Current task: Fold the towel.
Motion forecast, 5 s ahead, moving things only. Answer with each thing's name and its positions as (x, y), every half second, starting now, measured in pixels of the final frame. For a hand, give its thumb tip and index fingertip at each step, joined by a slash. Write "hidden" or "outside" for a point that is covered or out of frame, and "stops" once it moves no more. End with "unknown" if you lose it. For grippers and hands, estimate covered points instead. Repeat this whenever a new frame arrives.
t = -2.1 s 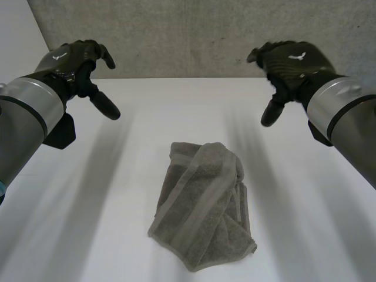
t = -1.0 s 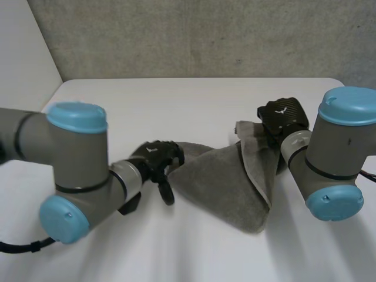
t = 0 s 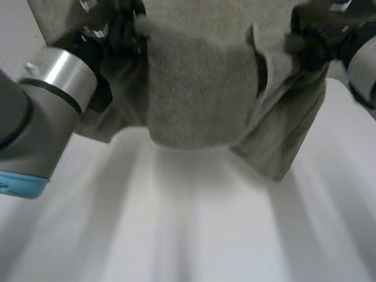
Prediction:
grey towel: (207, 94) (207, 153) (206, 162) (212, 160) (217, 158) (209, 107) (197, 106) (193, 83) (192, 79) (189, 124) (187, 150)
left robot hand: (135, 50)/(142, 26) (148, 154)/(154, 136) (162, 206)/(168, 178) (180, 192)/(185, 167) (183, 174)/(187, 159) outside (108, 59)/(112, 47) (97, 50)/(101, 36) (99, 83)/(105, 64) (116, 149)/(122, 121) (123, 190)/(131, 157)
right robot hand: (305, 63)/(295, 38) (275, 131)/(264, 112) (271, 149)/(260, 130) (270, 156)/(259, 136) (270, 156)/(258, 135) (307, 72)/(297, 55) (291, 42)/(279, 22) (266, 52)/(254, 29) (256, 87)/(244, 63) (237, 151)/(224, 123) (235, 188)/(220, 159)

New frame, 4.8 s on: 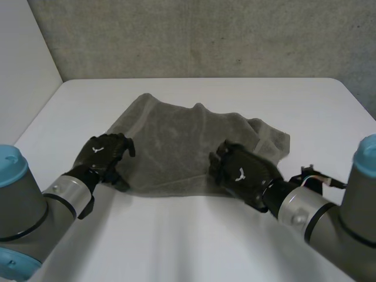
grey towel: (187, 150) (188, 150) (188, 150) (189, 150) (189, 151) (190, 151) (196, 147) (206, 142) stops
left robot hand: (126, 189)/(133, 155) (120, 192)/(128, 159) (114, 196)/(124, 163) (108, 200)/(120, 167) (107, 198)/(118, 166) (107, 198)/(118, 164) (106, 197)/(117, 161) (112, 191)/(122, 156) (124, 185)/(132, 156) (125, 184)/(132, 159) (122, 172)/(127, 155)
right robot hand: (226, 189)/(211, 160) (249, 187)/(233, 158) (272, 186)/(254, 157) (295, 184)/(276, 155) (282, 190)/(257, 157) (282, 187)/(261, 161) (304, 176)/(289, 154) (332, 166)/(321, 141) (330, 168)/(318, 143) stops

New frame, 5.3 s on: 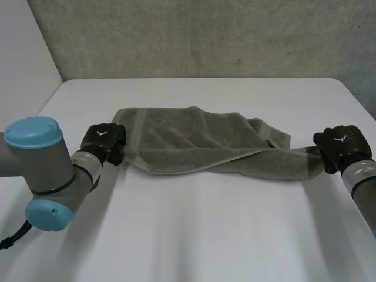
grey towel: (209, 143) (182, 106) (156, 165) (170, 178) (170, 178) (170, 176) (170, 174) (171, 174) (172, 178) stops
left robot hand: (118, 162)/(123, 149) (32, 28)/(39, 16) (66, 101)/(65, 87) (78, 145)/(77, 131) (77, 150)/(77, 135) (78, 150)/(78, 136) (79, 151)/(78, 137) (80, 152)/(79, 138) stops
right robot hand: (330, 171)/(317, 145) outside (335, 114)/(315, 88) (274, 218)/(244, 173) (266, 242)/(235, 203) (264, 231)/(238, 201) (263, 220)/(242, 197) (270, 217)/(249, 190) (277, 234)/(248, 194) (278, 241)/(245, 198) (273, 233)/(245, 195)

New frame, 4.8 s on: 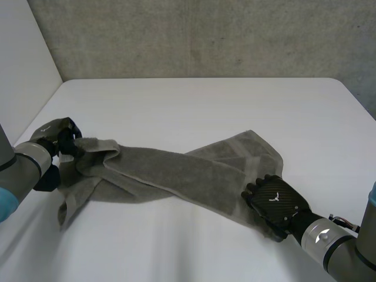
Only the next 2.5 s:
grey towel: (172, 179) (172, 177) (172, 176) (170, 174) (166, 170) (168, 170)
left robot hand: (81, 153)/(81, 139) (81, 153)/(81, 139) (81, 153)/(81, 139) (83, 152)/(83, 138) (88, 148)/(89, 134) (93, 154)/(92, 139)
right robot hand: (277, 239)/(244, 196) (267, 224)/(247, 195) (267, 223)/(247, 195) (268, 212)/(252, 185) (274, 185)/(262, 160) (285, 171)/(269, 135)

